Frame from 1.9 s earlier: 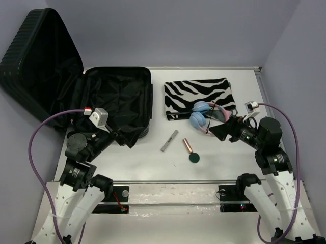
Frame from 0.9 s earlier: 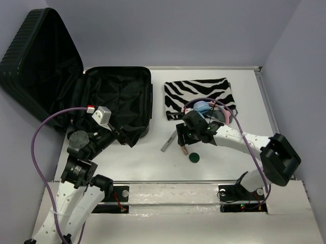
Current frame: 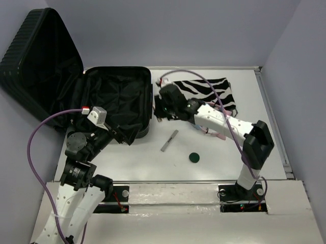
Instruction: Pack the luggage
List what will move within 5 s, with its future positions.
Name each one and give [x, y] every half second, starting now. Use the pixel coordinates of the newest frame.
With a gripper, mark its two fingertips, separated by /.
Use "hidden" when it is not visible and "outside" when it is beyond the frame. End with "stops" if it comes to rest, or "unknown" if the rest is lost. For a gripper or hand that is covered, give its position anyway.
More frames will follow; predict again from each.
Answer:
copper lipstick tube: [157, 114] [113, 105] [108, 108] stops
slim gray box: [170, 141] [170, 141] [170, 141] [170, 137] [128, 116] [111, 111] stops
round dark green compact: [194, 158] [194, 158] [194, 158] [194, 158] [194, 158] [194, 158] [193, 159] [191, 160] [189, 159] [184, 152] [150, 116]
robot's right gripper: [157, 113]/[159, 112] [158, 123]/[171, 120] [165, 139]/[180, 137] [173, 135]/[173, 135] [136, 94]/[149, 92] [194, 148]/[205, 148] [193, 154]/[199, 154] [189, 156]/[196, 155] [191, 157]/[191, 157] [187, 149]/[187, 149] [136, 101]/[143, 100]

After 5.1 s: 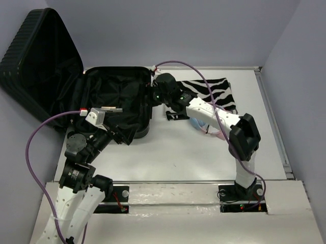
zebra-striped towel: [200, 99] [200, 99] [200, 99] [200, 99] [202, 98] [203, 98] [203, 98] [203, 98] [205, 111] [205, 117] [205, 119]
blue and pink headphones: [209, 117] [209, 117] [209, 118] [202, 114] [184, 102] [141, 97] [114, 98] [110, 100] stops
round dark green compact: [141, 107] [121, 104] [110, 102] [110, 102] [110, 102] hidden hidden [110, 102] stops
robot's left gripper: [124, 115]/[139, 122] [125, 116]/[140, 123] [125, 116]/[140, 123] [126, 116]/[140, 123] [126, 116]/[140, 123] [108, 113]/[125, 114] [107, 113]/[124, 114] [117, 112]/[133, 113] [142, 116]/[155, 118] [170, 110]/[186, 114] [173, 115]/[188, 120]
robot's right gripper: [134, 102]/[145, 100] [195, 116]/[207, 117] [199, 129]/[210, 128] [201, 127]/[201, 127] [189, 115]/[190, 115] [125, 95]/[126, 94] [150, 102]/[159, 97] [174, 116]/[180, 113] [196, 139]/[197, 139] [211, 126]/[226, 132] [232, 120]/[242, 131]

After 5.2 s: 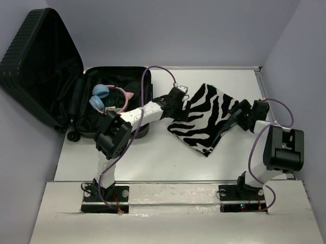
black hard-shell suitcase: [75, 81] [75, 81] [75, 81] [75, 81] [75, 81] [75, 81] [75, 81] [75, 81] [80, 82] [93, 84] [114, 89]
zebra-striped towel: [205, 119] [200, 118] [198, 118] [187, 99] [141, 91] [117, 101] [117, 105] [117, 104] [119, 104] [123, 103] [130, 100]
robot's left gripper: [172, 114]/[186, 118] [172, 119]/[186, 122] [182, 124]/[182, 124] [185, 97]/[186, 97] [108, 67]/[109, 67] [87, 101]/[103, 93] [56, 113]/[75, 99] [38, 125]/[52, 107] [34, 107]/[42, 100] [53, 100]/[54, 99] [111, 115]/[113, 115]
robot's right gripper: [228, 111]/[237, 122] [218, 107]/[222, 112] [214, 110]/[214, 111] [208, 82]/[209, 83] [154, 53]/[155, 54] [132, 78]/[139, 82] [138, 76]/[152, 76] [158, 98]/[171, 95] [156, 111]/[168, 107] [152, 112]/[163, 109] [162, 108]/[162, 108]

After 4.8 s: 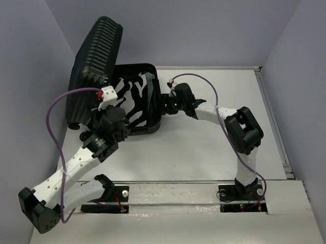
black hard-shell suitcase: [110, 84] [121, 97] [147, 102] [148, 102] [149, 103] [155, 106] [162, 110] [166, 116] [166, 121] [166, 121] [164, 117]
robot's left gripper: [91, 108]/[91, 108] [148, 114]/[168, 122] [106, 71]/[127, 66] [107, 52]/[122, 46] [113, 66]/[123, 60] [109, 86]/[119, 79] [96, 117]/[110, 109] [95, 113]/[111, 105] [84, 106]/[100, 96] [105, 104]/[118, 98] [114, 83]/[127, 77]
robot's right gripper: [154, 112]/[161, 112] [166, 109]/[166, 109] [187, 109]/[194, 109] [206, 102]/[206, 102] [189, 134]/[189, 134] [189, 120]/[189, 120] [186, 78]/[196, 82] [195, 72]/[209, 74] [204, 63]/[207, 64] [172, 147]/[172, 147] [183, 158]/[183, 158]

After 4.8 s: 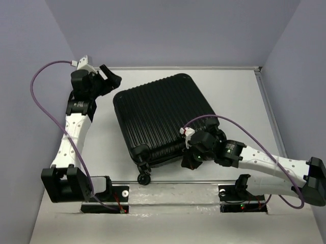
black hard-shell suitcase: [166, 121] [162, 112] [156, 103] [155, 103] [154, 103] [154, 103] [154, 101] [156, 100] [156, 105] [157, 101] [158, 94]
robot's left gripper: [108, 84]/[121, 78] [113, 97]/[127, 93] [110, 101]/[125, 96] [148, 126]/[160, 129] [167, 135]/[176, 138] [162, 144]/[173, 146] [165, 143]/[175, 144] [184, 140]/[192, 142] [201, 108]/[211, 110] [160, 127]/[172, 130] [172, 136]/[185, 137]
robot's right gripper: [181, 165]/[181, 165] [200, 135]/[200, 135] [199, 87]/[199, 87] [188, 122]/[188, 122] [176, 153]/[180, 149] [170, 147]/[175, 143] [169, 144]/[169, 144] [174, 143]/[174, 143] [164, 151]/[164, 151] [169, 144]/[169, 144] [178, 133]/[178, 133]

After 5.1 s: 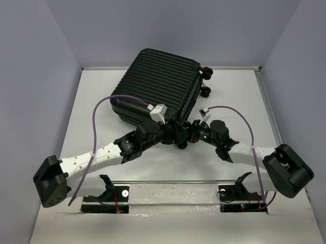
black hard-shell suitcase: [158, 93] [161, 93] [161, 90] [161, 88] [161, 86] [161, 86] [161, 87] [161, 88] [160, 86] [159, 82] [157, 80]
robot's left gripper: [175, 133]/[188, 134] [184, 130]/[194, 130] [192, 126]/[199, 127] [194, 122]/[201, 123] [154, 87]/[170, 86] [99, 90]/[109, 79] [118, 97]/[126, 87] [118, 113]/[125, 101] [120, 105]/[129, 95] [120, 101]/[130, 92] [139, 61]/[150, 54]
robot's right gripper: [178, 133]/[178, 133] [182, 133]/[182, 133] [182, 132]/[182, 132] [185, 129]/[185, 129] [182, 142]/[182, 142] [199, 112]/[207, 114] [188, 94]/[198, 96] [186, 93]/[194, 93] [183, 96]/[192, 95] [182, 97]/[190, 97] [179, 96]/[186, 96]

